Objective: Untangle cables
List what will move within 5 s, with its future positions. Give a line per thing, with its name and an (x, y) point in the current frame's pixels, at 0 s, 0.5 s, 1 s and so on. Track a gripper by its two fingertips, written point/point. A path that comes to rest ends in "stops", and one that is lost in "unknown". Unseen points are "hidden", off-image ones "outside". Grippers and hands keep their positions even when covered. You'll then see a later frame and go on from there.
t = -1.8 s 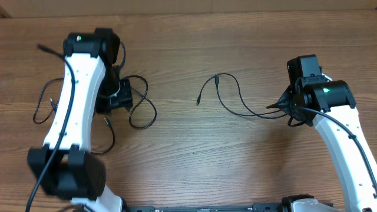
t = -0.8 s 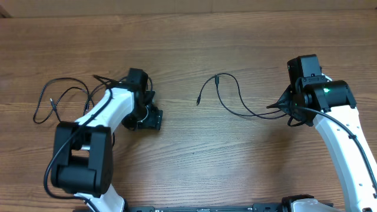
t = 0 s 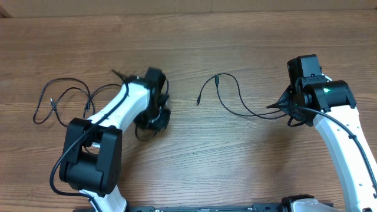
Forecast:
black cable with silver plugs: (125, 114) (145, 84) (102, 80) (63, 85) (56, 108) (66, 111) (64, 121) (63, 124) (63, 128) stops
black cable with black plugs: (242, 100) (242, 100) (242, 100) (242, 100) (242, 100) (242, 100) (241, 100) (241, 100) (236, 100) (235, 115) (234, 118)
robot's left gripper: (158, 130)/(159, 130) (168, 32)/(168, 32) (108, 9)/(108, 9) outside outside (30, 89)/(39, 81) (34, 89)/(48, 77) (52, 95)/(67, 84) (110, 126)/(120, 123) (131, 128)/(149, 129) (155, 111)/(175, 114)
robot's right gripper: (294, 109)/(294, 109) (295, 109)/(295, 109) (295, 109)/(295, 109) (295, 110)/(295, 110) (293, 111)/(293, 111) (293, 111)/(293, 111) (293, 111)/(293, 111) (291, 111)/(291, 111) (272, 96)/(272, 97) (225, 103)/(226, 103) (256, 102)/(263, 104)

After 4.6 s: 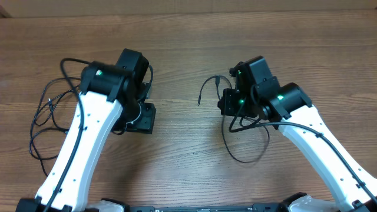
black cable with black plugs: (234, 118) (234, 118) (234, 118) (234, 118) (234, 118) (234, 117) (232, 115) (170, 101) (85, 96) (49, 103) (48, 129)
robot's left gripper: (131, 129)/(150, 130) (165, 106)/(187, 110) (221, 114)/(236, 124) (254, 132)/(262, 140) (255, 138)/(263, 148) (257, 150)/(265, 162) (242, 146)/(242, 146) (153, 83)/(153, 83) (30, 96)/(30, 96) outside outside
robot's right gripper: (221, 106)/(222, 106) (270, 98)/(279, 102) (301, 106)/(301, 106) (307, 106)/(307, 106) (330, 112)/(330, 112) (331, 113)/(331, 113) stops

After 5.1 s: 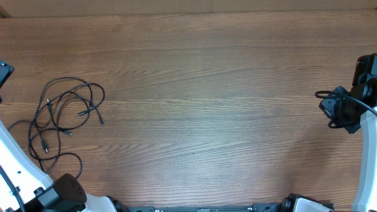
robot's left gripper: outside/(0, 72) (50, 77)/(74, 64) (98, 97)/(104, 95) (130, 124)/(148, 124) (109, 146)/(144, 145) (89, 141)/(127, 136) (75, 146)/(115, 139) (75, 151)/(115, 144) stops
robot's right gripper: (331, 115)/(331, 115) (322, 108)/(322, 108) (269, 97)/(282, 101) (258, 100)/(278, 104) (261, 121)/(291, 128) (272, 123)/(304, 128) (288, 128)/(323, 131) (288, 128)/(323, 132) (294, 120)/(331, 124) (285, 121)/(319, 120) (281, 114)/(314, 110)

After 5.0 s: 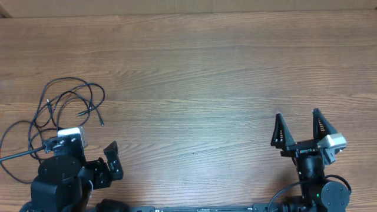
robot's left gripper: (76, 151)/(115, 144) (76, 151)/(115, 144) (76, 151)/(115, 144) (76, 151)/(115, 144) (76, 151)/(115, 144) (85, 140)/(118, 131) (96, 123)/(127, 120) (94, 121)/(126, 118) (101, 126)/(130, 123) stops
robot's right gripper: (281, 114)/(314, 110) (284, 112)/(315, 113) (276, 117)/(306, 118) stops

